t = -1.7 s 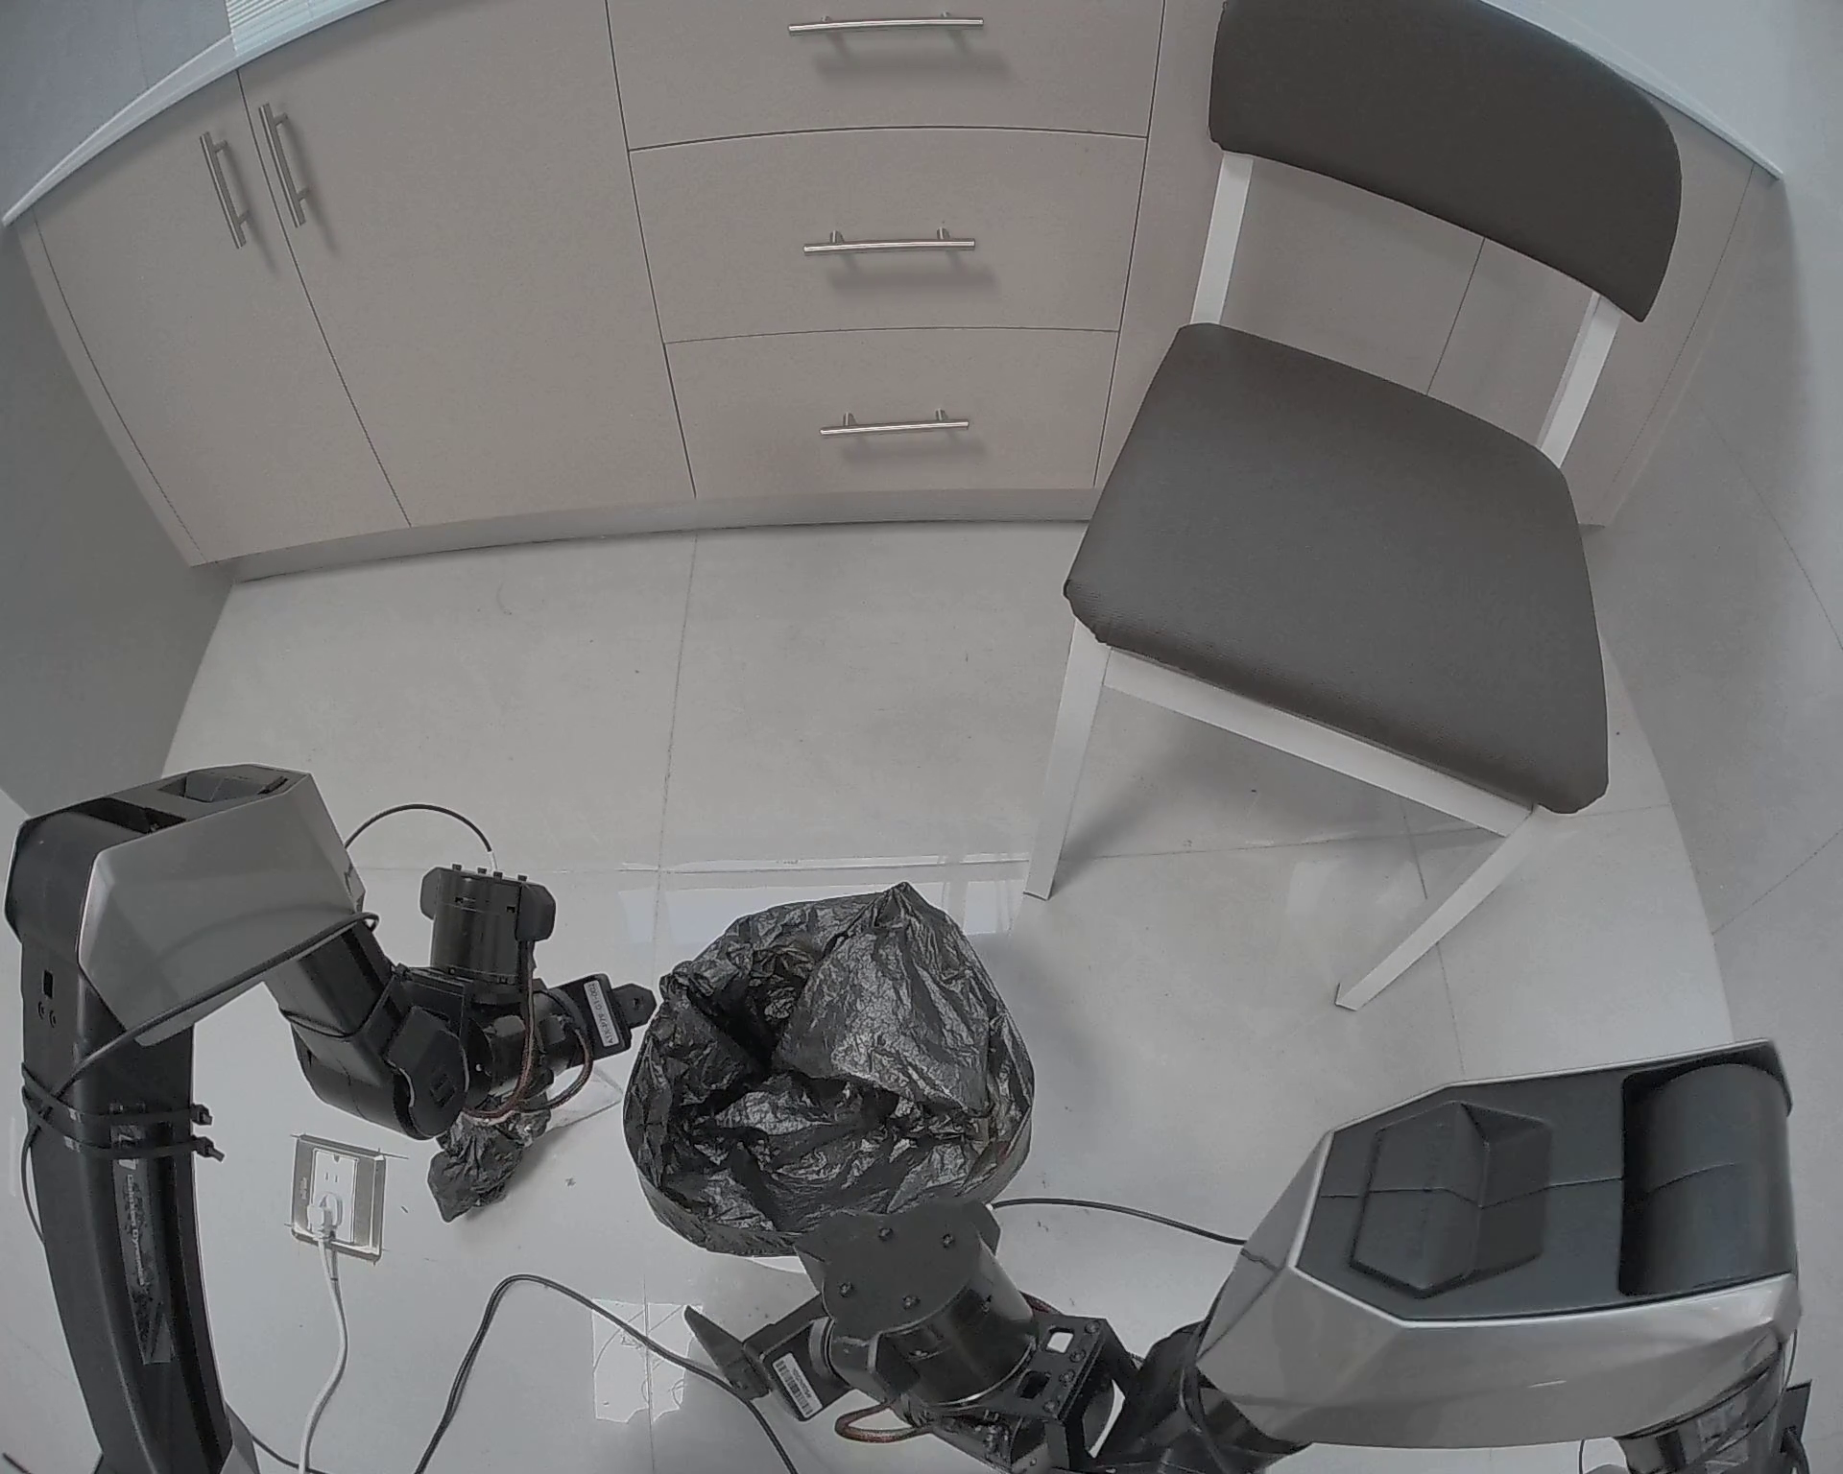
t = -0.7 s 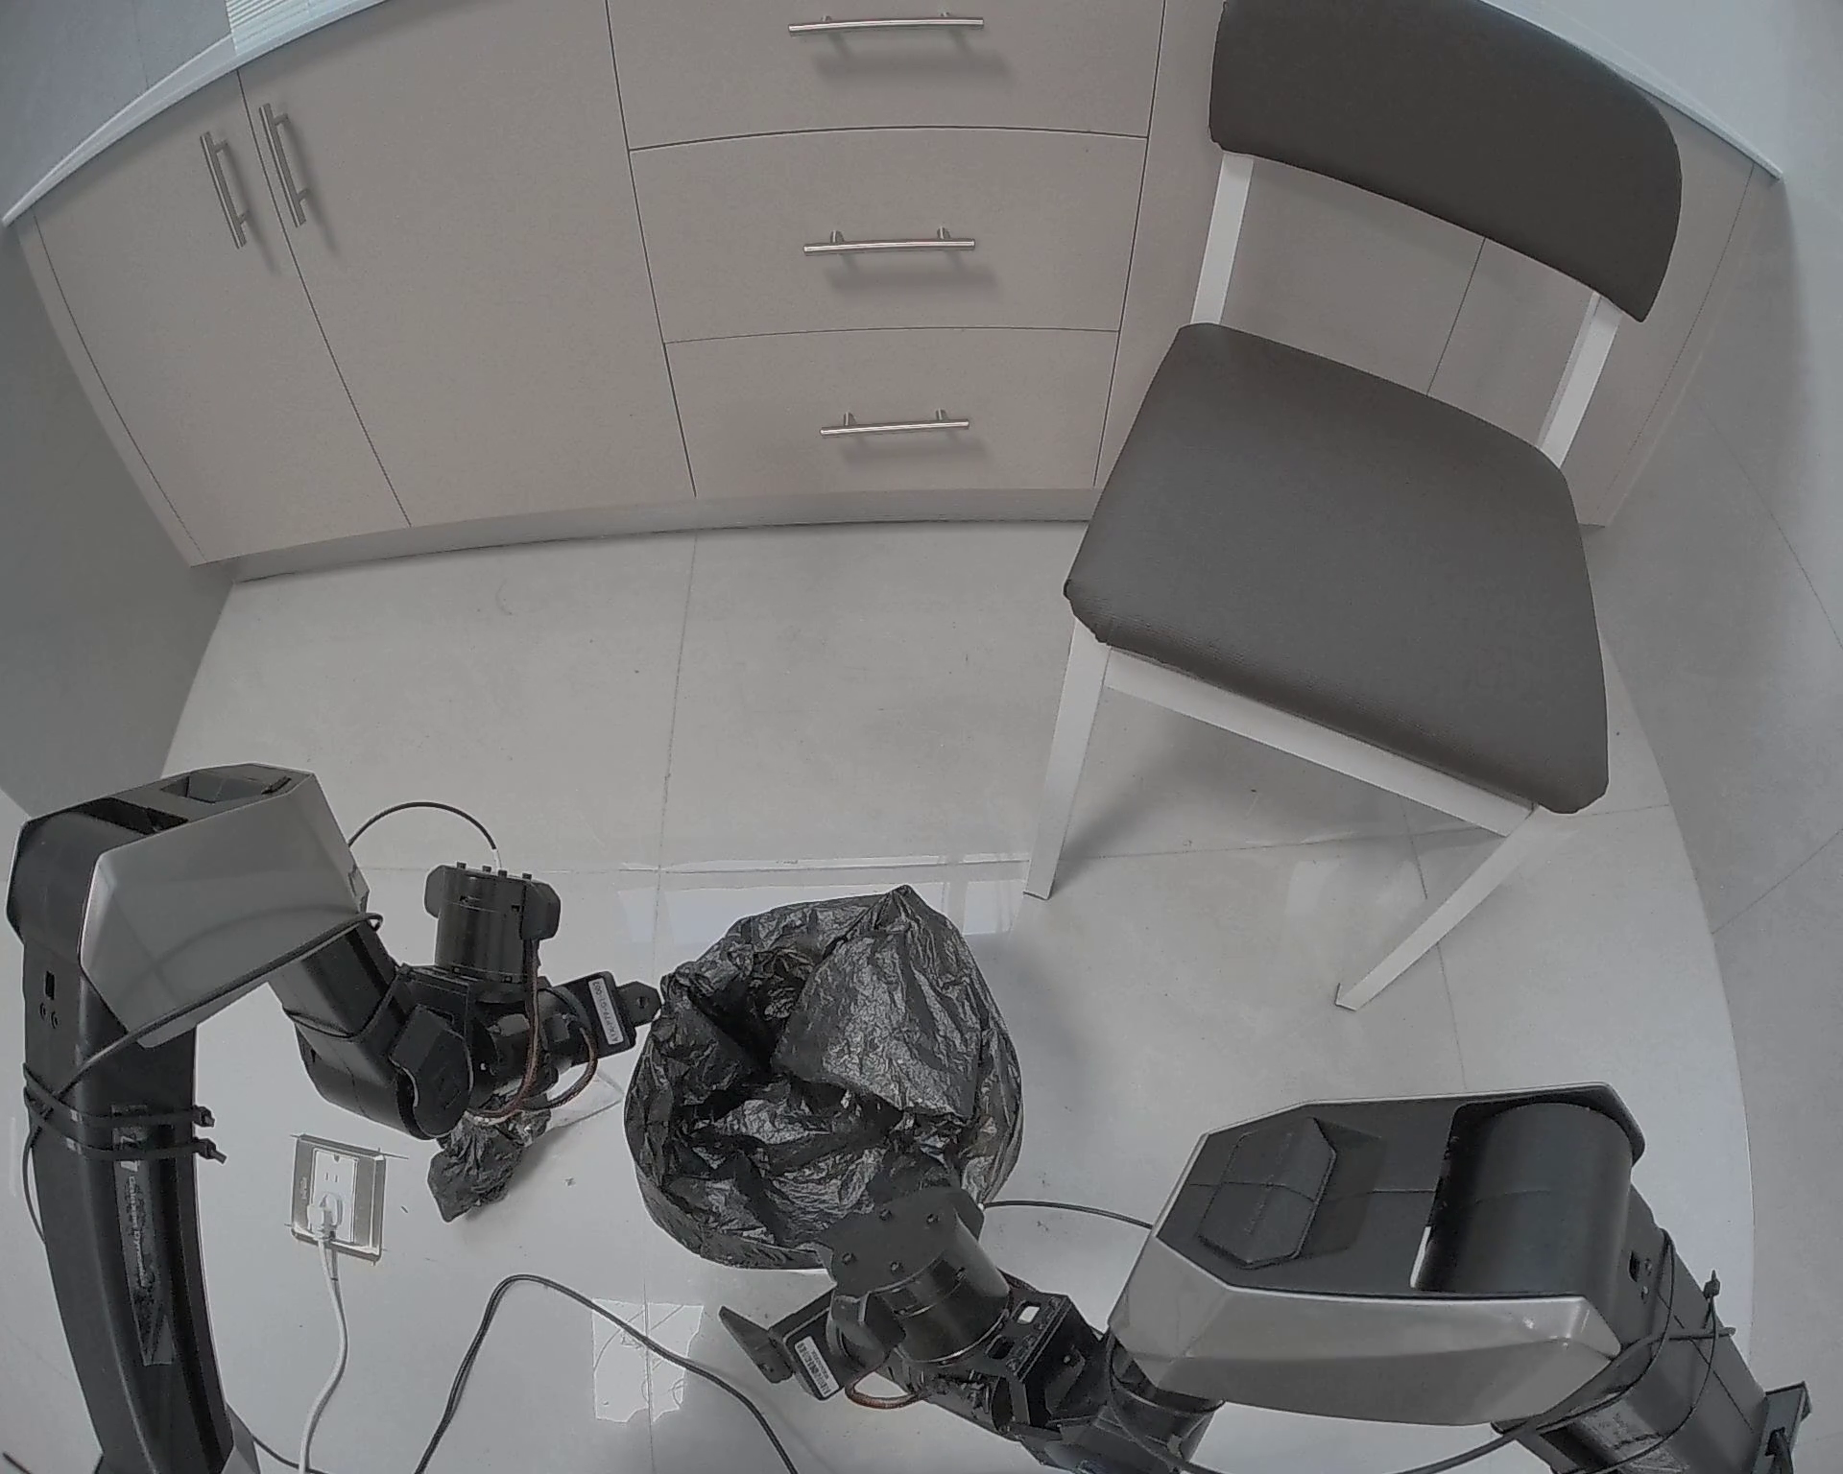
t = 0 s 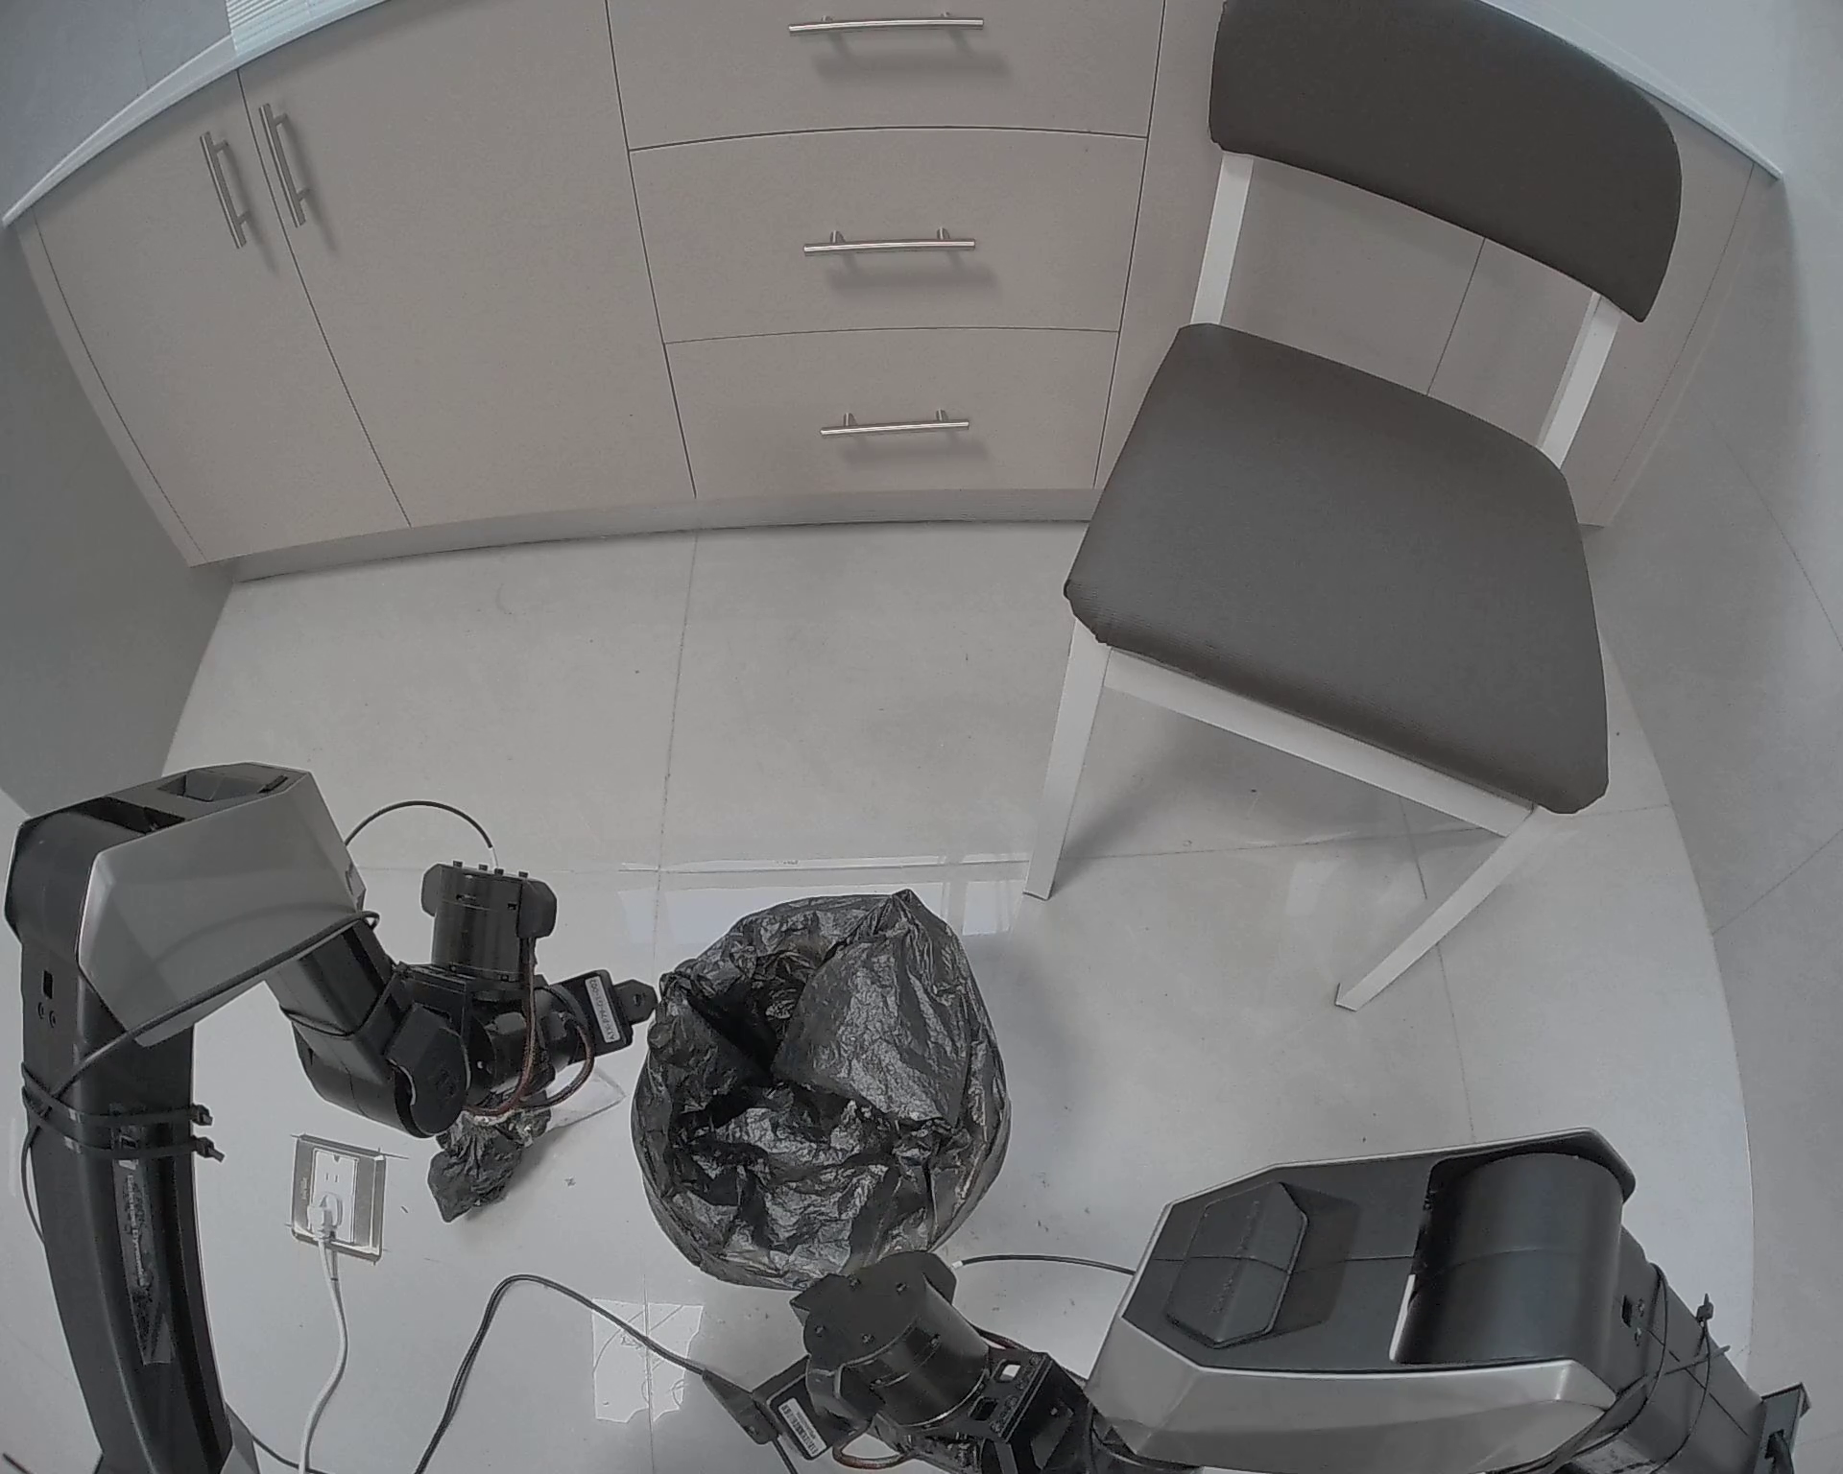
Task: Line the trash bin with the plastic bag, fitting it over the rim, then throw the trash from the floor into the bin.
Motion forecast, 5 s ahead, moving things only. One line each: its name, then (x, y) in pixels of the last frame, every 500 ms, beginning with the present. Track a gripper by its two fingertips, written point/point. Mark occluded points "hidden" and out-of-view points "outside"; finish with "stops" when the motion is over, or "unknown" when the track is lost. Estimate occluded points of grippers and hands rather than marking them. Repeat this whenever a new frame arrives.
robot's right gripper: (711, 1370)/(831, 1289) (734, 1384)/(858, 1307) (850, 1159)/(995, 1113) (954, 1124)/(1094, 1093) (993, 1156)/(1132, 1125) (1015, 1158)/(1154, 1129) (1039, 1143)/(1173, 1119) (1044, 1149)/(1171, 1119) (956, 1101)/(1100, 1062) (915, 1003)/(1056, 964) (941, 952)/(1073, 922)

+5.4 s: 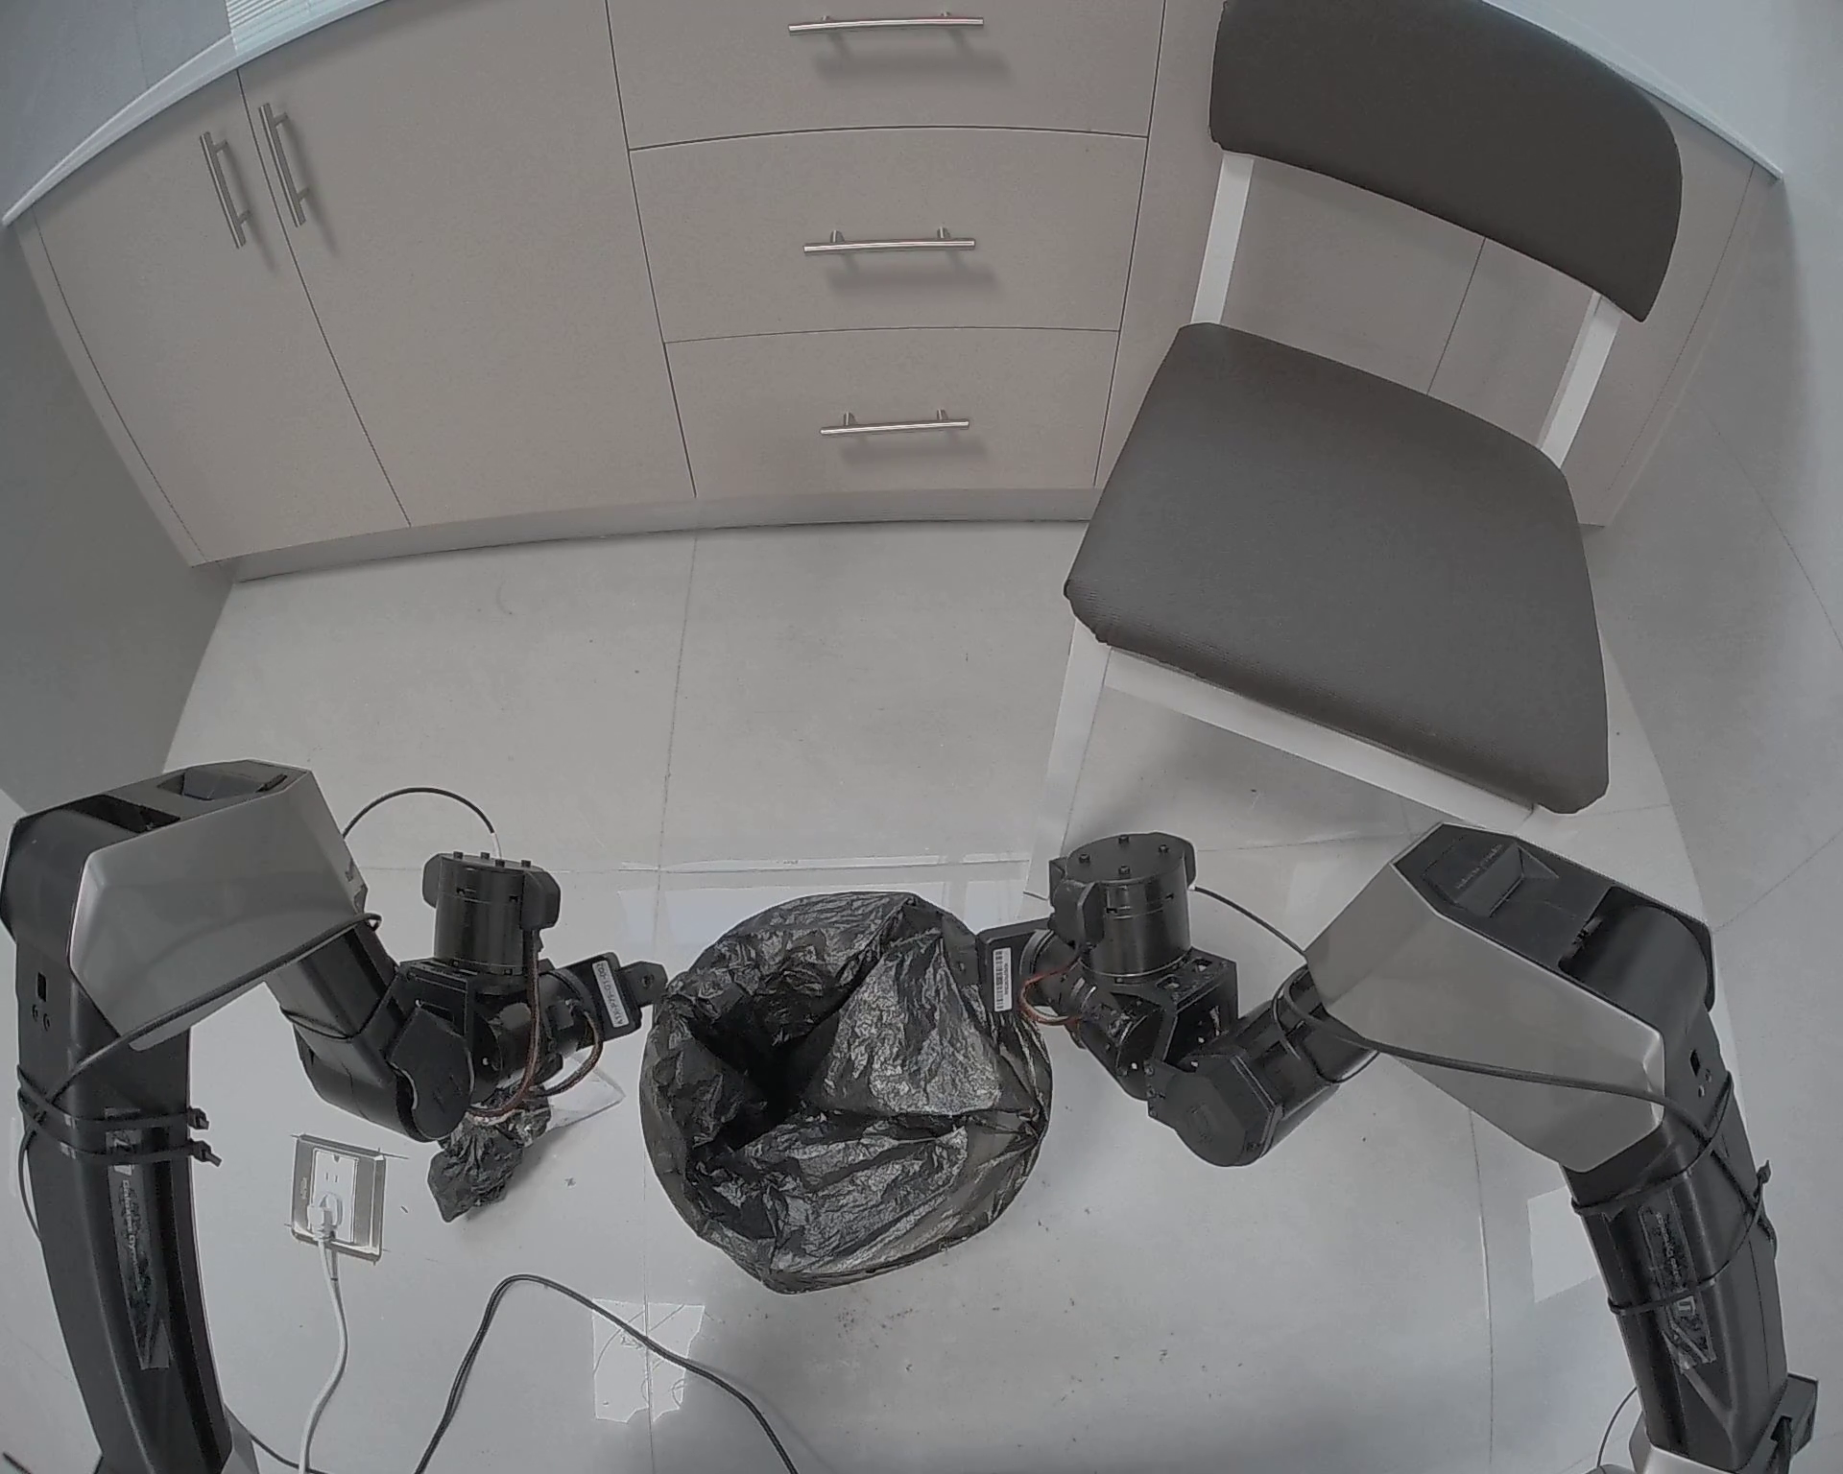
robot's left gripper: (550, 1015)/(660, 980) (551, 1017)/(661, 982) (550, 1017)/(661, 982) (548, 1014)/(658, 979) (549, 1016)/(659, 980) (548, 1020)/(657, 983) (554, 999)/(661, 953) (609, 862)/(708, 805) (717, 886)/(821, 837) (756, 937)/(869, 904) (743, 952)/(858, 932)
robot's right gripper: (957, 916)/(1087, 892) (967, 919)/(1097, 896) (914, 970)/(1051, 936) (940, 967)/(1071, 938) (965, 934)/(1095, 910) (972, 955)/(1098, 931) (990, 935)/(1113, 915) (972, 946)/(1107, 927) (954, 936)/(1095, 916) (951, 941)/(1091, 922) (933, 960)/(1075, 937)

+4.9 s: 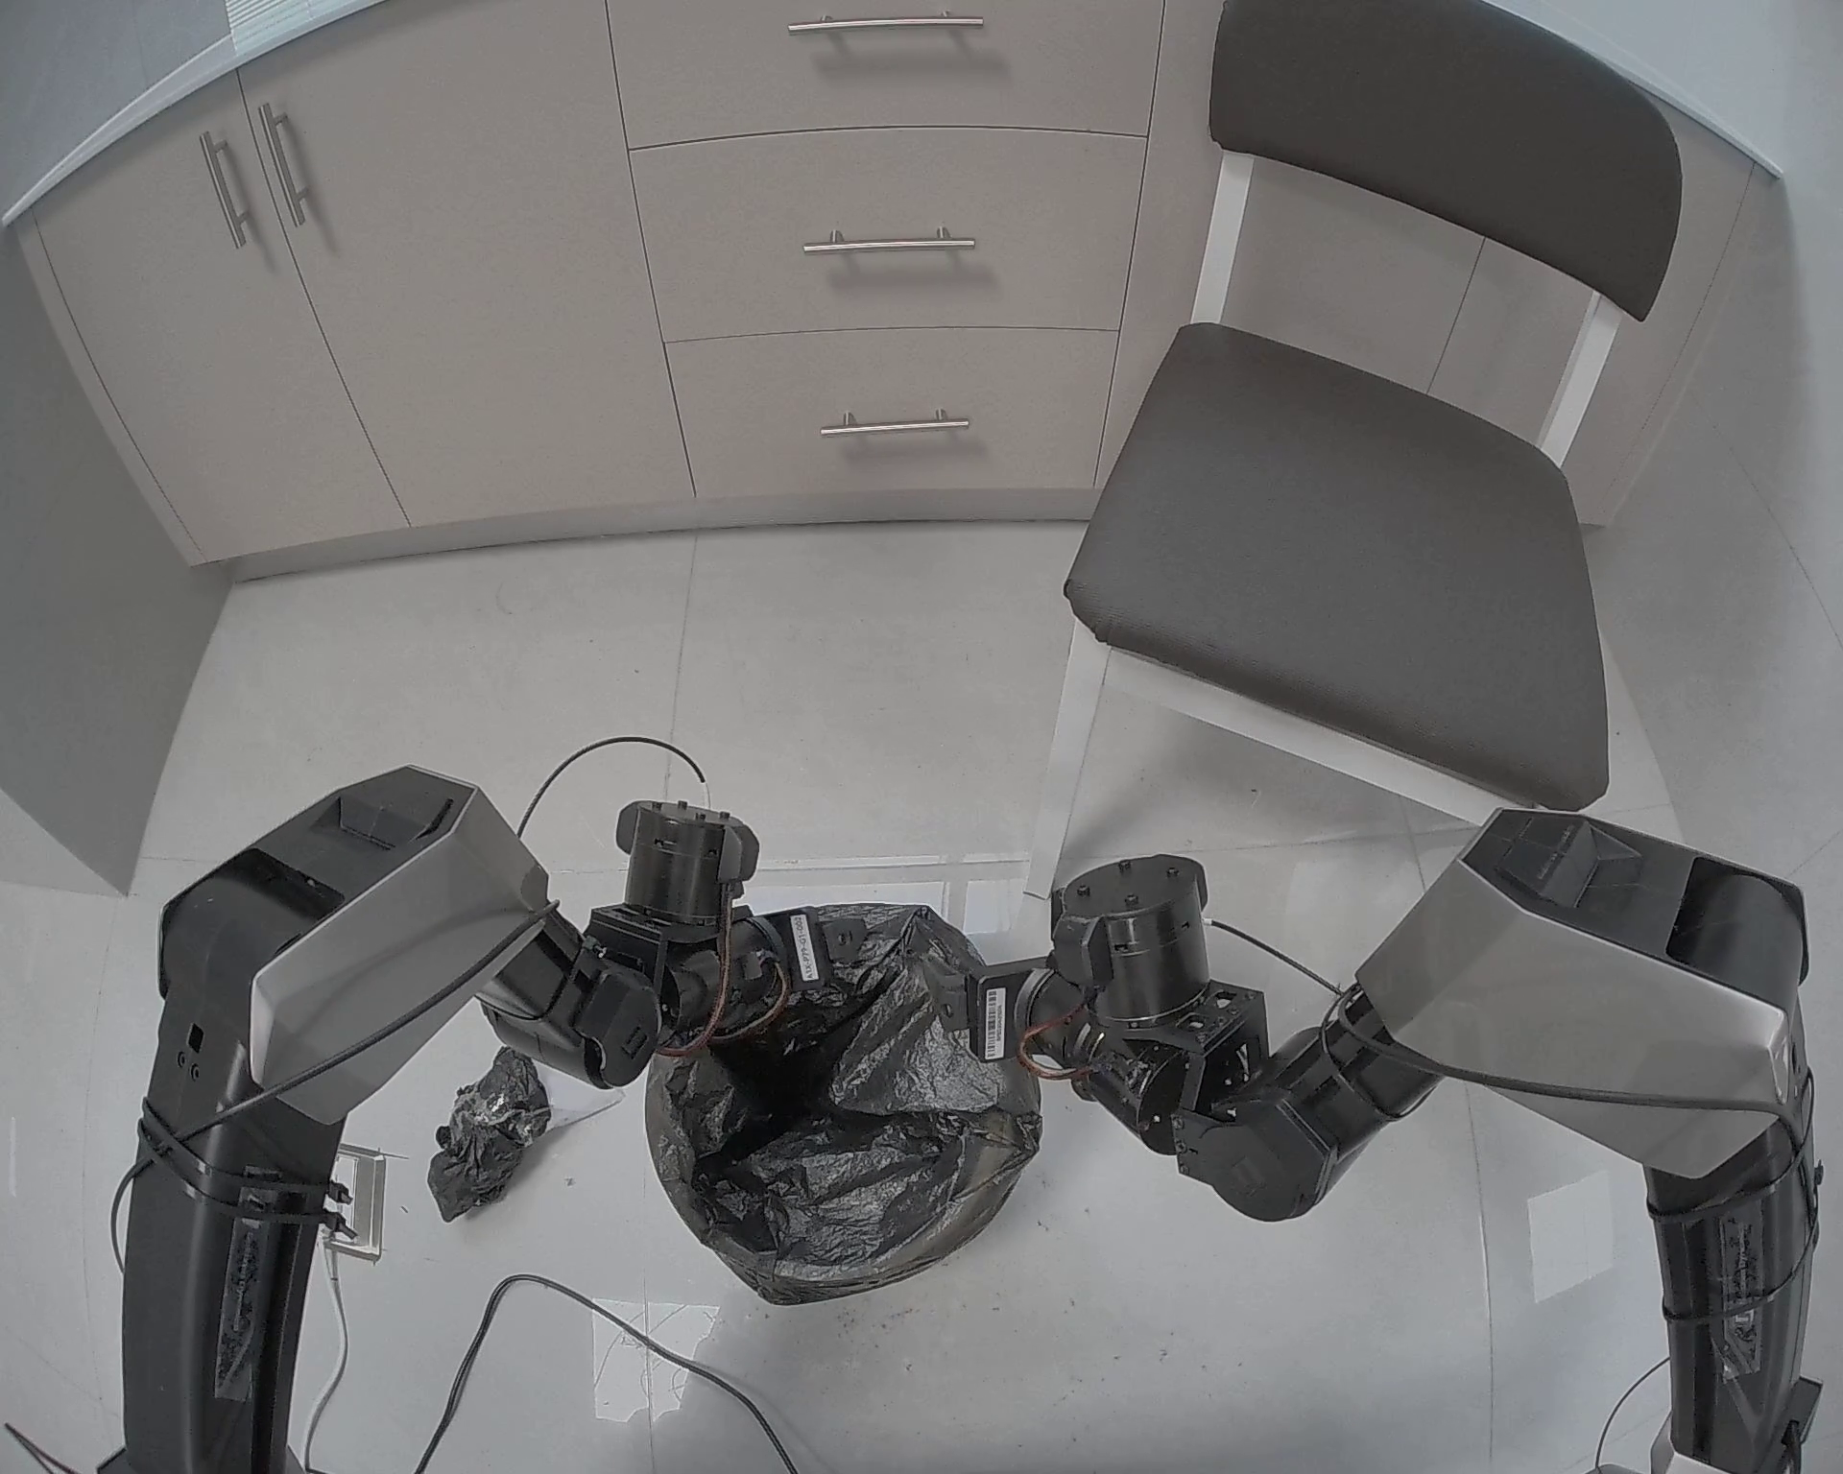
robot's left gripper: (745, 952)/(860, 932) (713, 938)/(826, 914) (694, 885)/(808, 851) (673, 881)/(786, 845) (668, 883)/(779, 846) (643, 890)/(753, 848) (522, 942)/(639, 891) (354, 922)/(464, 887) (343, 808)/(447, 767) (383, 788)/(491, 791) (450, 1037)/(547, 1063)
robot's right gripper: (935, 957)/(1076, 935) (862, 1076)/(1007, 1041) (810, 1114)/(952, 1074) (810, 1132)/(939, 1094) (757, 1150)/(883, 1108) (733, 1098)/(873, 1054) (923, 1030)/(1092, 977) (1198, 814)/(1327, 840) (1237, 757)/(1353, 801) (1287, 680)/(1391, 746) (1316, 649)/(1417, 724)

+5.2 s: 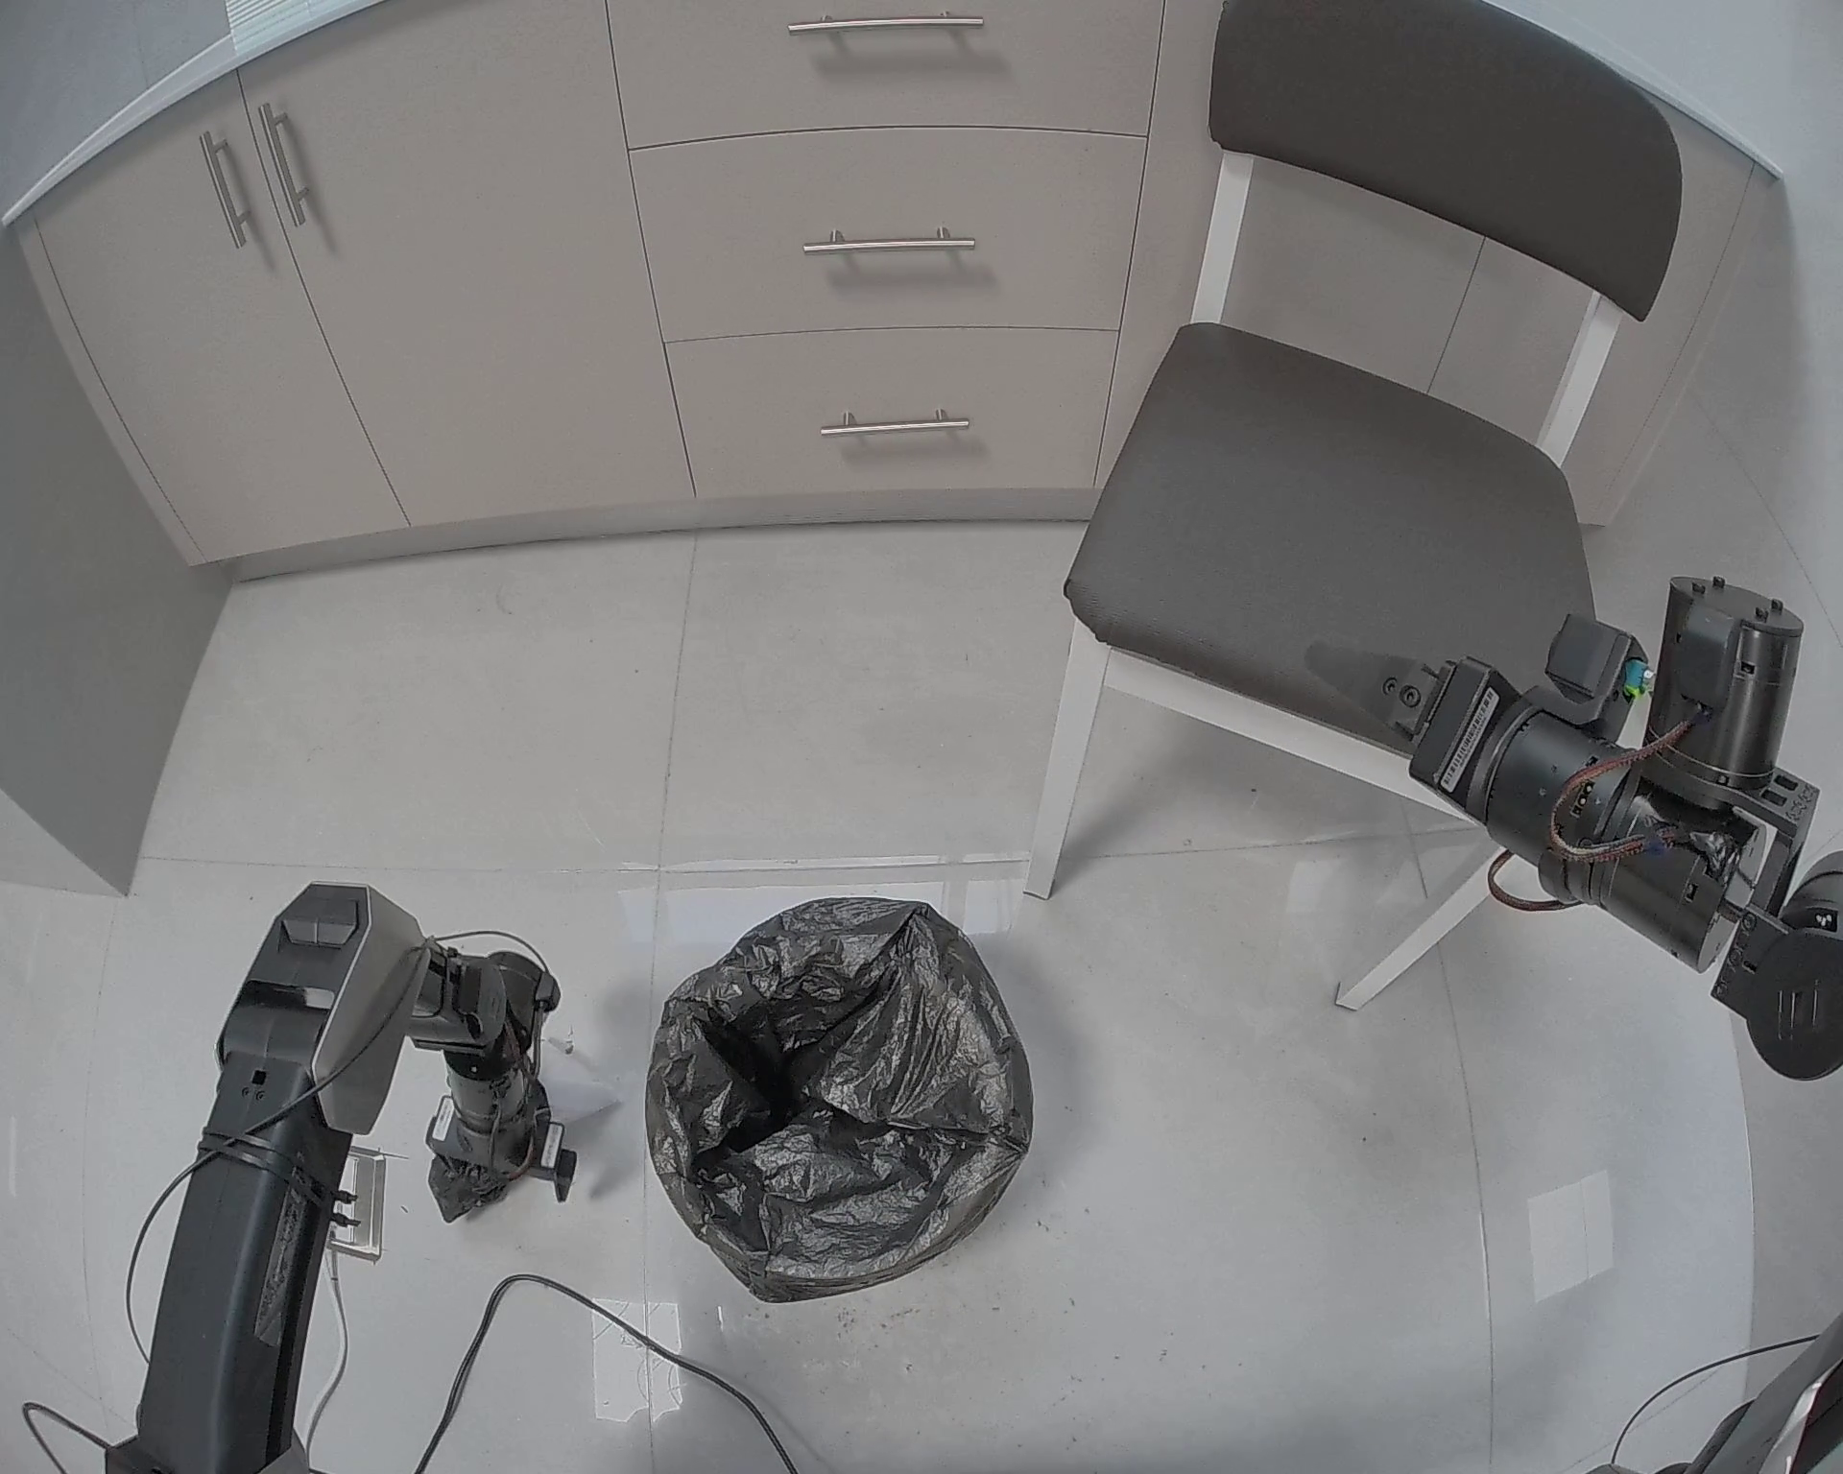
crumpled black and white trash: (513, 1120) (510, 1117) (507, 1114) (504, 1111) (520, 1113) (536, 1111) (533, 1073) (580, 1016) (740, 973) (806, 993) (829, 1054)
robot's left gripper: (461, 1172)/(559, 1197) (457, 1212)/(555, 1226) (452, 1153)/(550, 1176) (468, 1122)/(562, 1149) (511, 1135)/(516, 1137) (508, 1128)/(513, 1128) (487, 1060)/(492, 1057) (563, 1006)/(567, 1000) (738, 975)/(743, 969) (783, 1014)/(789, 1008) (808, 1065)/(813, 1059)
robot's right gripper: (1315, 651)/(1417, 725) (1310, 666)/(1412, 738) (1321, 661)/(1414, 744) (1333, 665)/(1420, 748) (1338, 657)/(1424, 740) (1343, 650)/(1428, 735) (1343, 648)/(1428, 732) (1346, 663)/(1427, 743) (1365, 650)/(1440, 730) stops

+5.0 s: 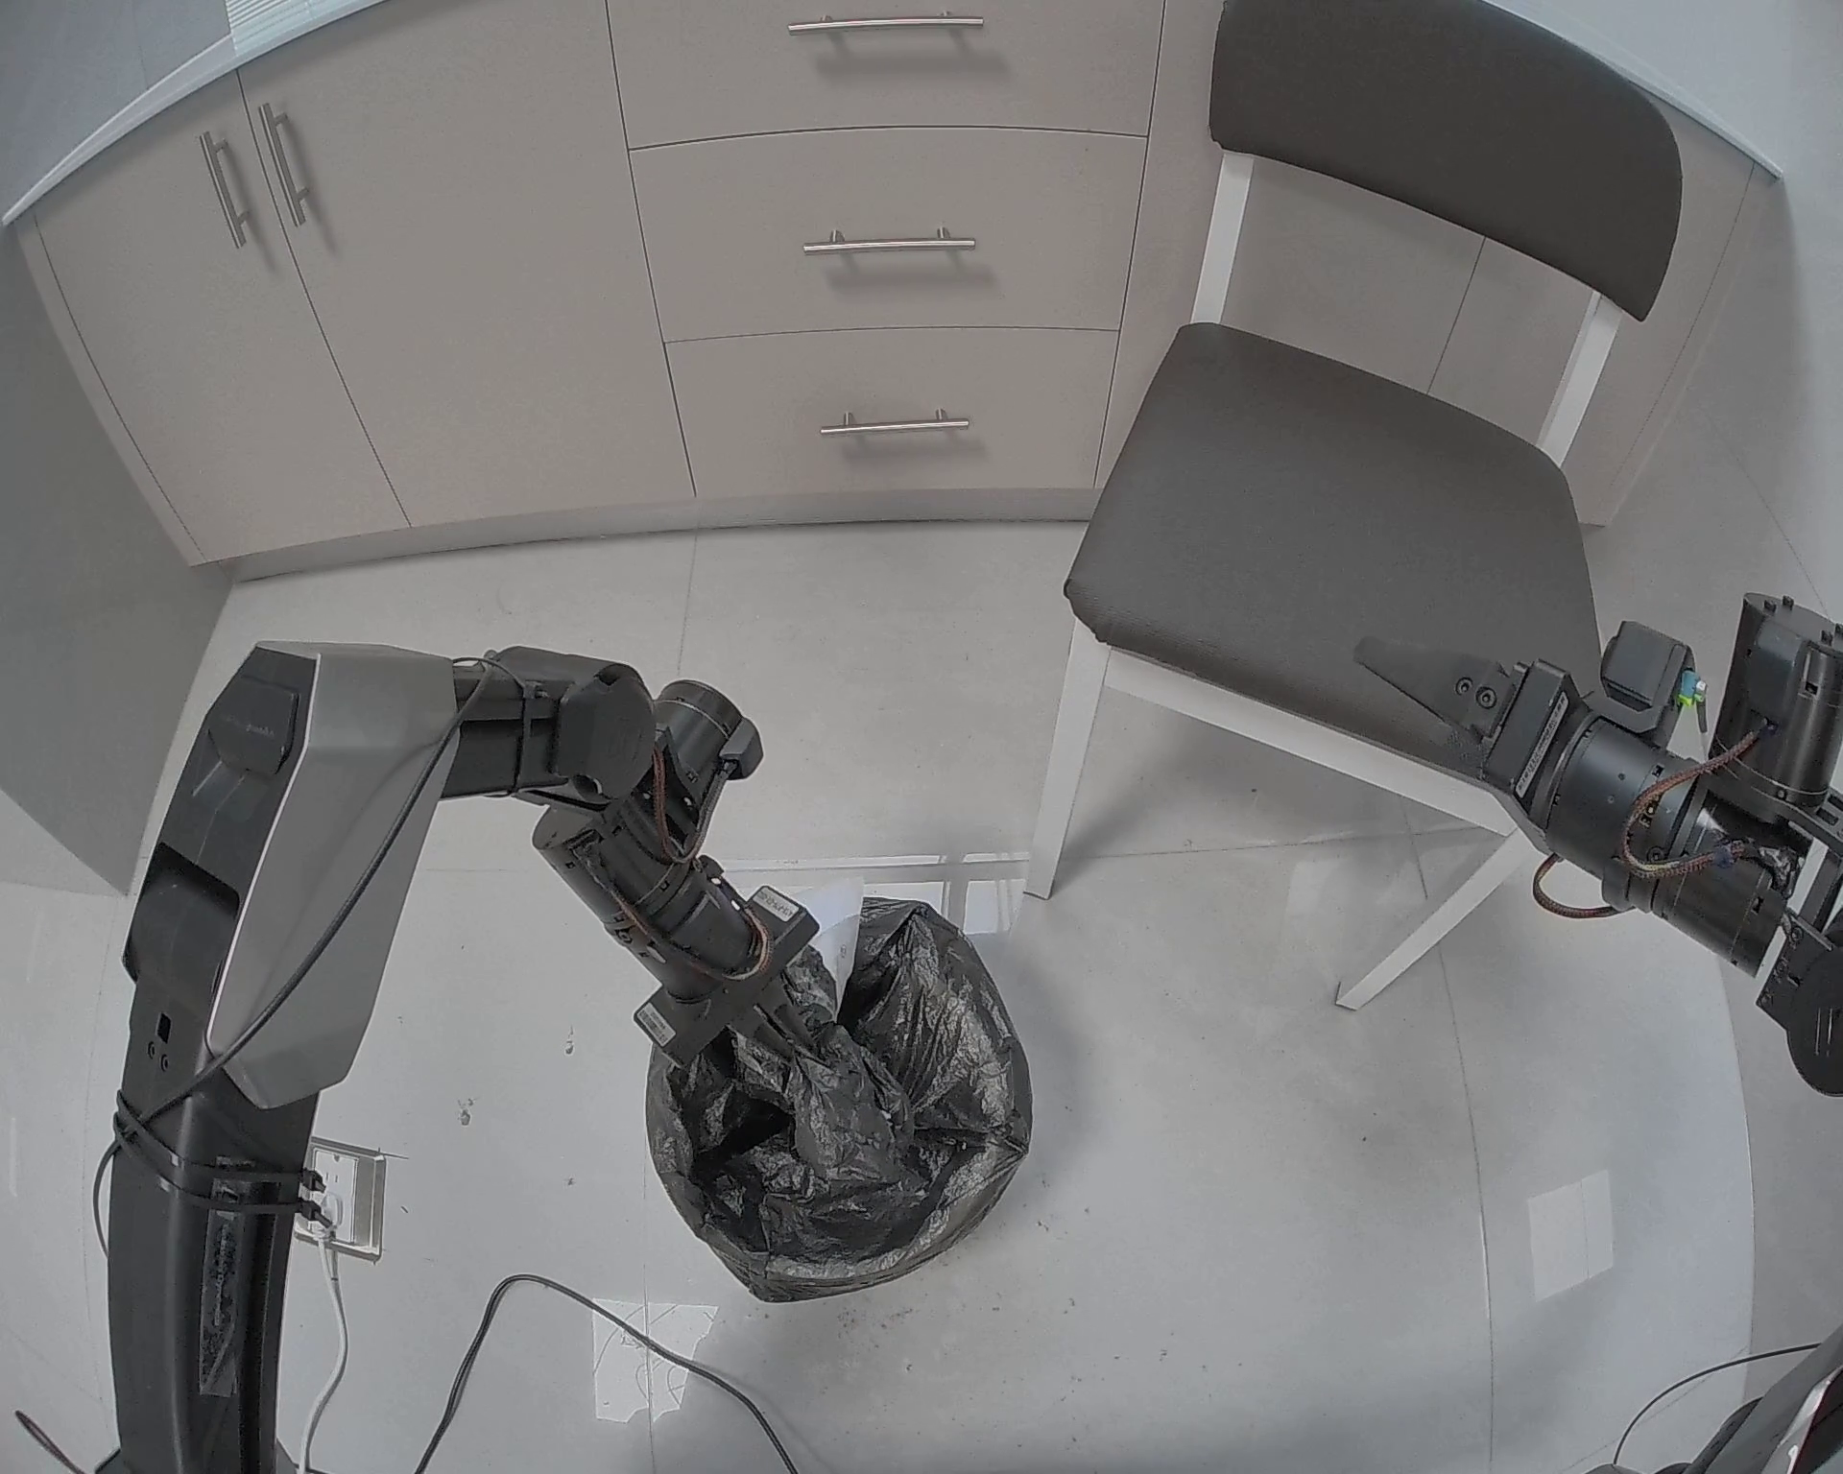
robot's left gripper: (808, 1065)/(813, 1059) (816, 1086)/(822, 1081) (783, 1138)/(867, 1057) (743, 1133)/(864, 1045) (765, 1128)/(905, 1060) (801, 1073)/(841, 1058) (820, 1046)/(826, 1043) (809, 994)/(815, 993) (818, 1008)/(824, 1008) (812, 1061)/(818, 1060) (803, 1082)/(810, 1082)
robot's right gripper: (1366, 645)/(1440, 726) (1366, 646)/(1440, 726) (1366, 645)/(1441, 726) (1366, 643)/(1441, 725) (1367, 640)/(1441, 722) (1370, 632)/(1444, 714) (1375, 632)/(1448, 715) (1385, 605)/(1449, 685) stops

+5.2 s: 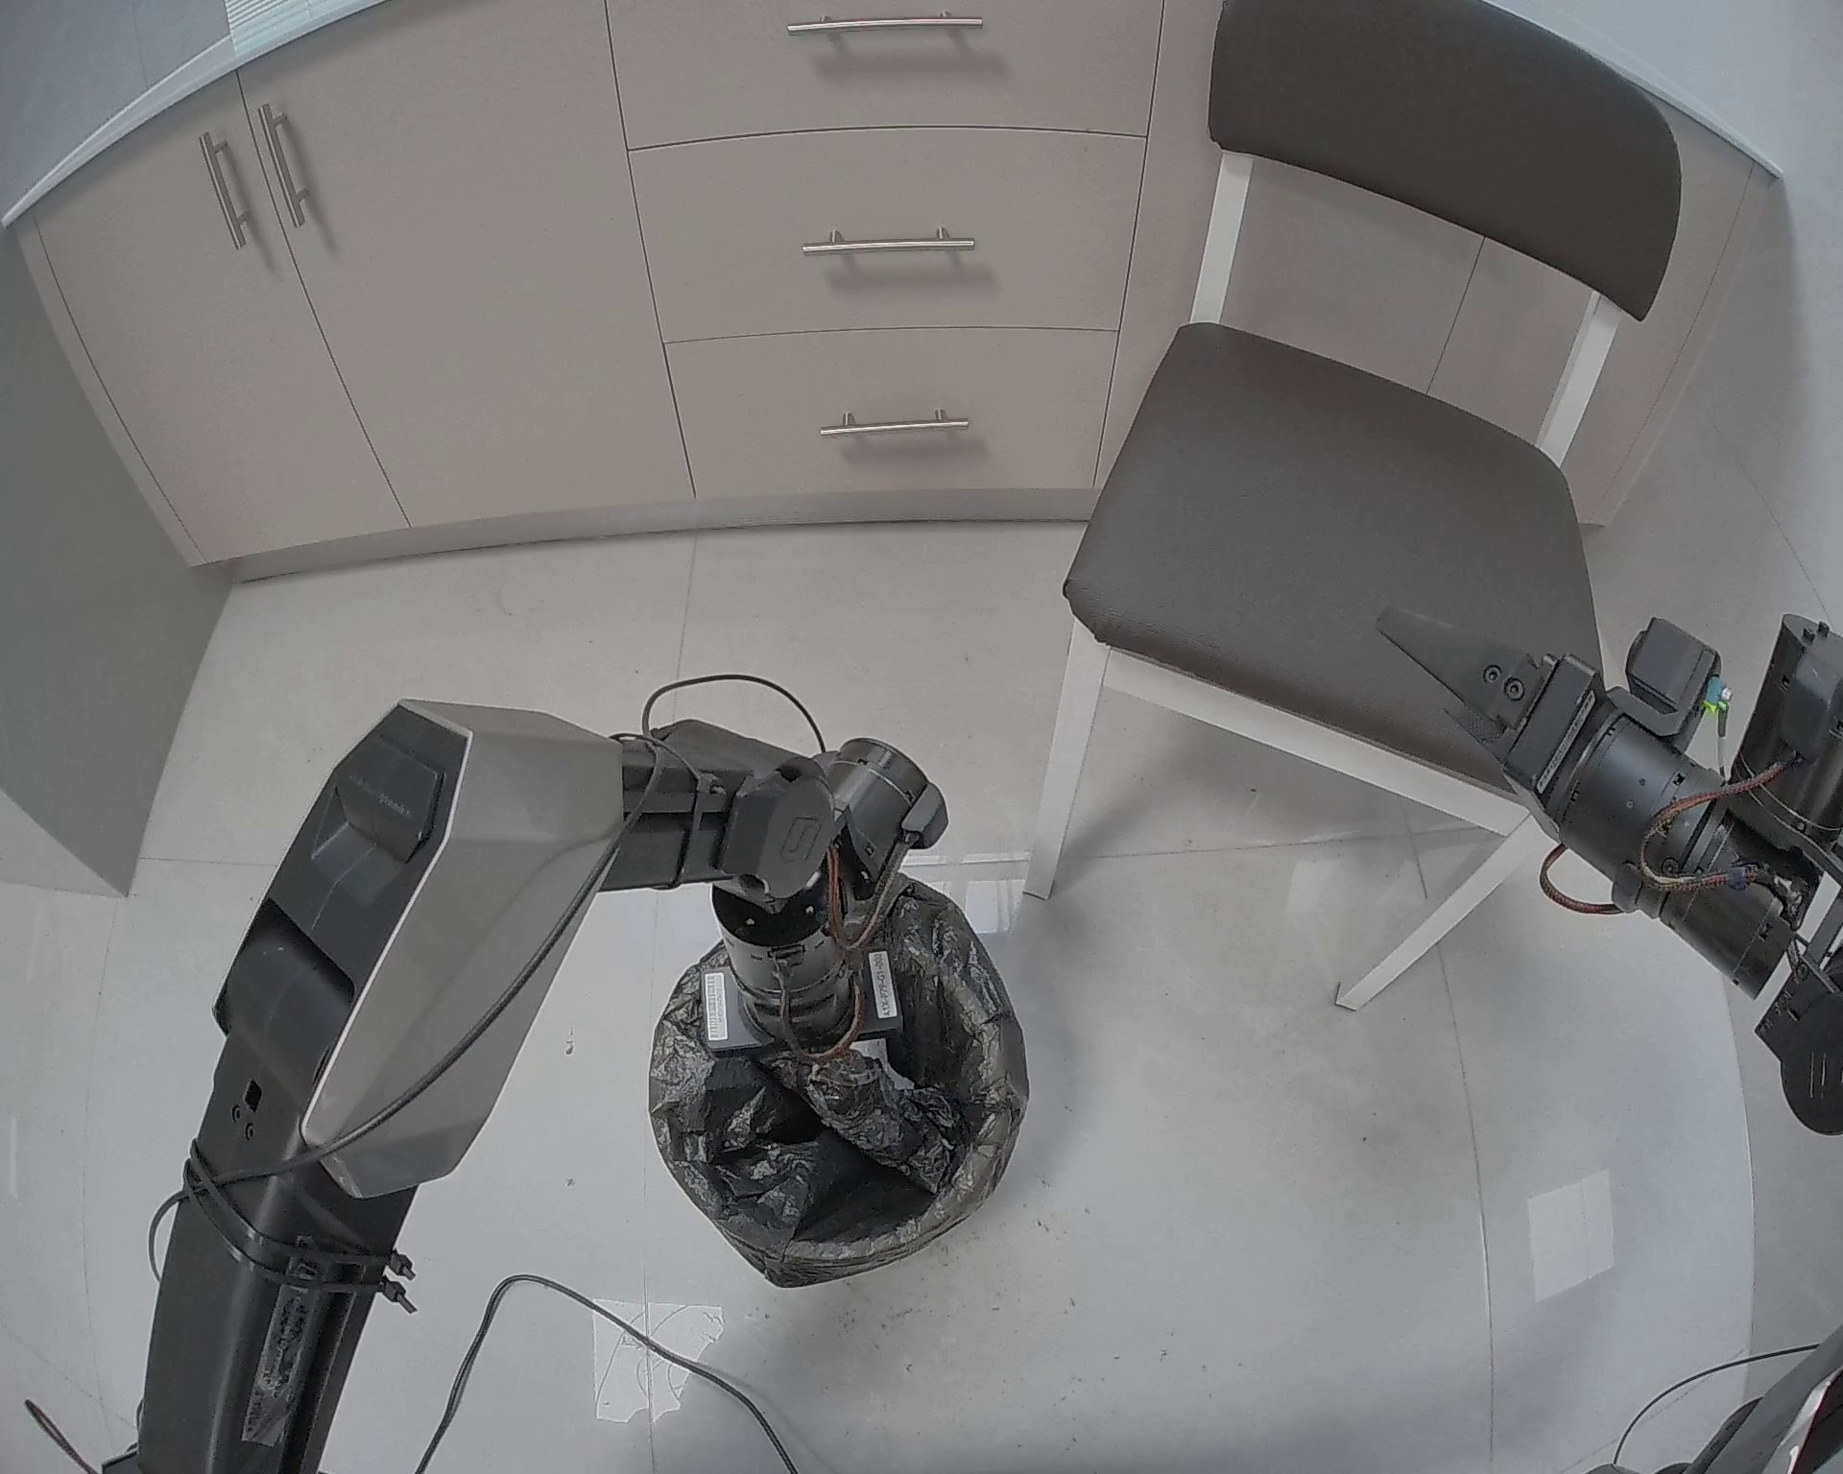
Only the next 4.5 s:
crumpled black and white trash: (849, 1060) (847, 1064) (844, 1088) (839, 1108) stops
robot's left gripper: (811, 1057)/(818, 1056) (818, 1007)/(824, 1007) (818, 1069)/(824, 1069) (789, 1123)/(794, 1123) (798, 1102)/(804, 1102) (796, 1090)/(802, 1090) (778, 1137)/(783, 1137) (810, 1095)/(816, 1095) (966, 955)/(973, 955) (882, 781)/(891, 784)
robot's right gripper: (1390, 615)/(1454, 695) (1395, 615)/(1457, 695) (1405, 605)/(1463, 683) (1396, 617)/(1456, 694) (1394, 618)/(1456, 694) (1397, 617)/(1458, 694) (1395, 618)/(1456, 694) (1395, 618)/(1456, 694) (1399, 612)/(1460, 689) (1426, 590)/(1486, 664)

